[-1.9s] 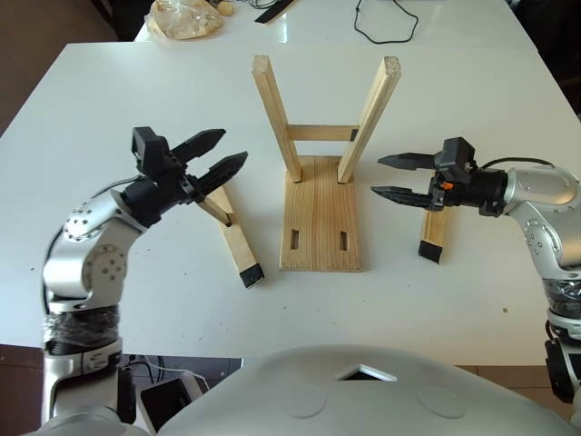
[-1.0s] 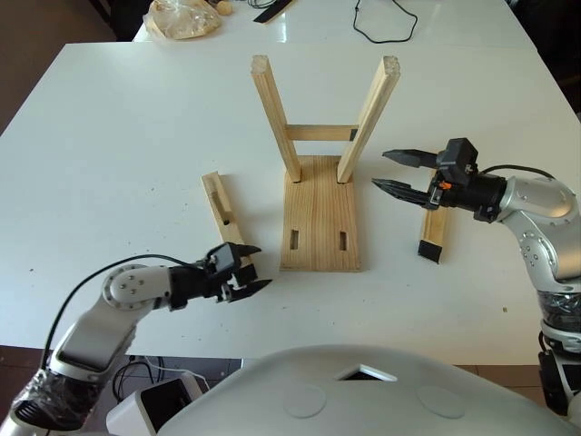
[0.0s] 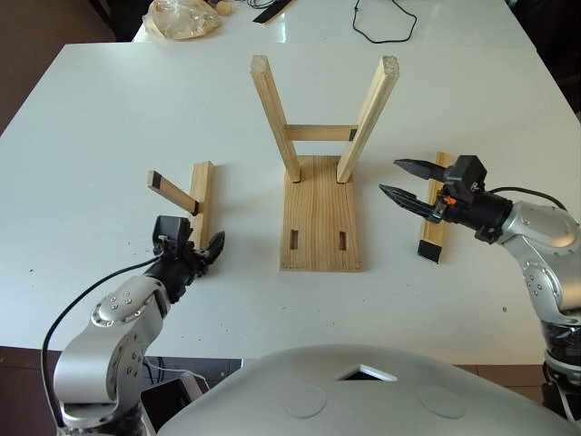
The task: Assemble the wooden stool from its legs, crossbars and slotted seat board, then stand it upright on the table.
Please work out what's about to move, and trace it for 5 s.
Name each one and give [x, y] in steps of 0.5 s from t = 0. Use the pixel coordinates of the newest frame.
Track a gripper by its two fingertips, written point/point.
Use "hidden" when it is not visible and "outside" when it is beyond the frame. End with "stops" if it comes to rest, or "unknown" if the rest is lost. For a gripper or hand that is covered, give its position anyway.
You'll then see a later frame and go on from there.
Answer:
wooden leg with crossbar: [192, 212] [193, 212] [192, 212] [193, 211] [124, 81] [229, 47] [343, 95] [352, 101] [369, 123] [384, 130] [398, 130]
left gripper: [178, 229]/[224, 231] [178, 233]/[209, 233] [176, 231]/[216, 232] [181, 227]/[210, 228] [108, 97]/[147, 96] [202, 86]/[235, 115] [307, 146]/[329, 190] [313, 150]/[332, 190] [320, 161]/[337, 201] [305, 176]/[321, 217] [283, 191]/[300, 232]
right gripper: [394, 162]/[379, 185] [392, 163]/[378, 188] [391, 165]/[377, 189] [390, 163]/[376, 187] [395, 146]/[381, 173] [407, 74]/[394, 108] [386, 84]/[372, 136] [362, 124]/[358, 179] [338, 134]/[341, 189] [350, 139]/[350, 186] [372, 144]/[367, 180]

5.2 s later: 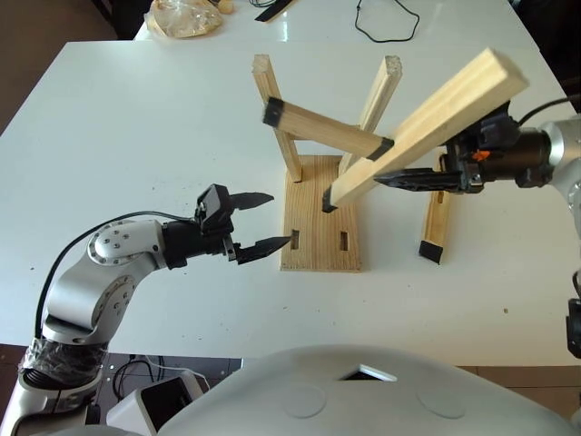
wooden leg with crossbar: [403, 131] [390, 176] [380, 204] [373, 204] [371, 208] [374, 209] [378, 211] [383, 214] stops
left gripper: [274, 197]/[291, 238] [262, 214]/[278, 251] [258, 226]/[273, 260] [265, 229]/[280, 264] [271, 231]/[286, 265] [272, 231]/[287, 265] [272, 229]/[288, 263] [272, 226]/[289, 261] [271, 225]/[289, 259] [266, 229]/[287, 260] [261, 233]/[285, 261]
right gripper: [381, 145]/[373, 178] [378, 183]/[373, 213] [375, 206]/[371, 233] [369, 206]/[366, 233] [365, 211]/[362, 236] [366, 214]/[361, 240] [369, 213]/[367, 242] [373, 212]/[375, 244] [383, 211]/[385, 244] [413, 210]/[403, 238] [444, 210]/[421, 232]

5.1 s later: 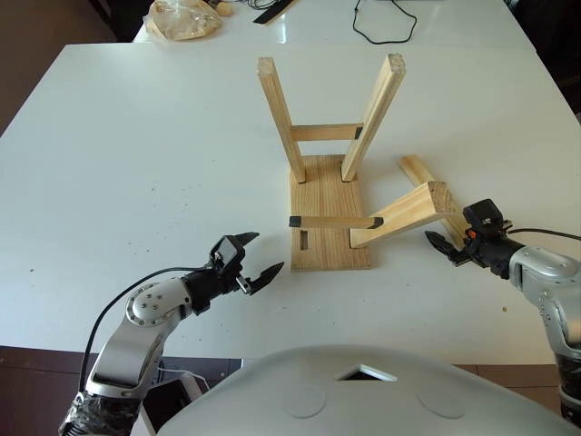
slotted wooden leg: [440, 205] [488, 132] [536, 58] [499, 24] [424, 36] [392, 51] [381, 58] [320, 72] [246, 87] [173, 103] [188, 145]
left gripper: [260, 233]/[284, 262] [242, 155]/[277, 189] [224, 77]/[269, 117] [318, 18]/[366, 35] [416, 0]/[461, 21] [432, 4]/[468, 46] [426, 11]/[449, 63] [364, 34]/[382, 83] [289, 61]/[304, 104] [213, 88]/[225, 125] [224, 131]/[232, 166]
right gripper: [450, 210]/[425, 231] [495, 134]/[470, 152] [540, 58]/[516, 73] [501, 14]/[479, 42] [439, 45]/[428, 90] [421, 80]/[418, 131] [418, 92]/[418, 145] [429, 92]/[430, 142] [444, 89]/[446, 133] [458, 86]/[462, 125] [453, 96]/[455, 133]

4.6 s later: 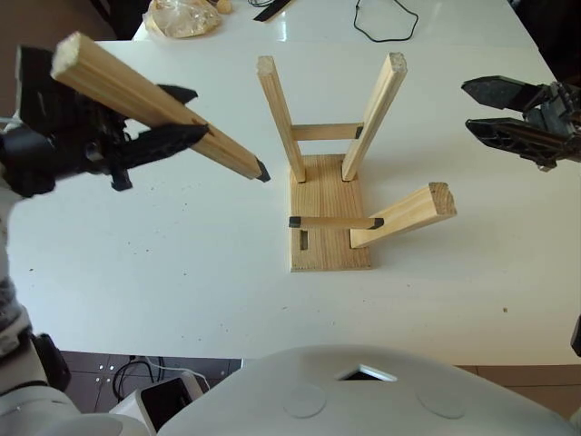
wooden stool seat with two legs: [330, 173] [328, 175] [327, 176] [326, 177] [324, 179] [333, 161] [337, 156] [337, 152] [333, 147] stops
wooden leg with crossbar: [387, 216] [384, 219] [382, 221] [380, 224] [378, 225] [399, 193] [403, 184] [405, 176] [398, 166] stops
slotted wooden leg: [158, 106] [195, 154] [233, 202] [254, 220] [265, 217] [292, 201] [301, 194] [307, 189] [310, 182] stops
left gripper: [198, 94]/[210, 129] [230, 141]/[238, 175] [262, 188]/[266, 221] [281, 207]/[282, 239] [291, 208]/[290, 238] [314, 190]/[318, 218] [321, 184]/[327, 211] [325, 178]/[332, 205] [325, 172]/[332, 196] stops
right gripper: [461, 85]/[465, 124] [451, 98]/[453, 135] [440, 111]/[441, 146] [428, 123]/[427, 159] [414, 135]/[412, 172] [464, 3]/[442, 32] [396, 77]/[371, 104] [360, 142]/[331, 166] [369, 130]/[341, 154] [477, 37]/[444, 53] [478, 92]/[449, 130]

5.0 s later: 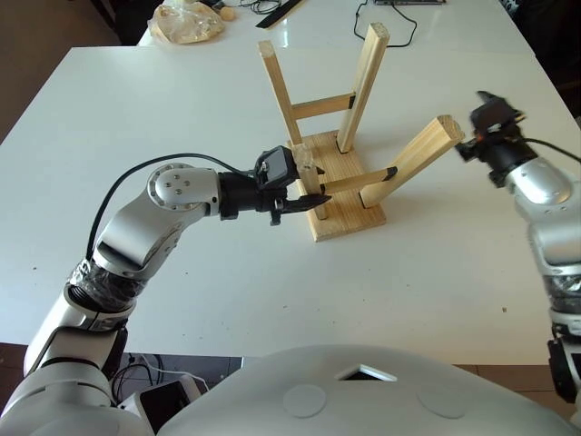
wooden leg with crossbar: [399, 165] [399, 163] [393, 159] [392, 155] [391, 164] [386, 180] [384, 187] [396, 173] [416, 149] [436, 124] [426, 122]
slotted wooden leg: [310, 181] [312, 178] [307, 175] [307, 173] [302, 178] [291, 187] [286, 191] [313, 187] [357, 181] [401, 175] [392, 174]
left gripper: [325, 173]/[331, 196] [327, 169]/[333, 194] [321, 166]/[328, 191] [321, 164]/[328, 189] [312, 174]/[323, 204] [294, 190]/[310, 232] [265, 193]/[288, 227] [243, 180]/[274, 206] [230, 162]/[269, 188] [218, 145]/[263, 171] [238, 133]/[276, 159]
right gripper: [478, 92]/[449, 130] [492, 103]/[456, 128] [453, 112]/[415, 127] [488, 99]/[449, 109] [493, 105]/[458, 117] [431, 133]/[403, 150] [399, 203]/[388, 231] [402, 227]/[398, 259] [414, 201]/[405, 229] [427, 174]/[413, 200] [415, 171]/[400, 196]

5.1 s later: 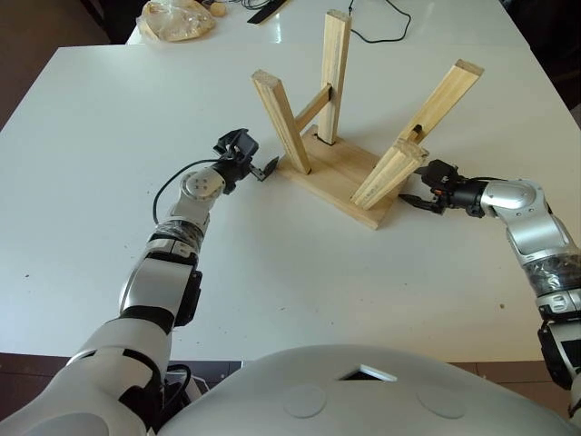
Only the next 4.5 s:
wooden stool seat with two legs: [324, 141] [321, 156] [318, 171] [315, 186] [317, 186] [317, 187] [316, 188] [315, 188] [319, 187] [320, 184]
wooden leg with crossbar: [424, 122] [419, 127] [415, 133] [410, 139] [413, 140] stops
slotted wooden leg: [390, 173] [403, 186] [415, 198] [428, 211] [430, 211] [429, 214] [427, 214] [426, 213] [429, 213] [431, 210]
left gripper: [242, 131]/[279, 156] [245, 146]/[276, 175] [247, 162]/[274, 194] [249, 177]/[271, 213] [251, 175]/[273, 212] [251, 174]/[273, 212] [247, 189]/[270, 227] [242, 209]/[268, 246] [252, 211]/[271, 241] [264, 223]/[274, 239]
right gripper: [412, 171]/[398, 195] [413, 119]/[402, 136] [415, 67]/[406, 77] [416, 15]/[410, 17] [401, 3]/[395, 3] [403, 0]/[397, 0] [410, 108]/[405, 122] [416, 243]/[413, 273] [413, 221]/[408, 245] [415, 224]/[409, 244]

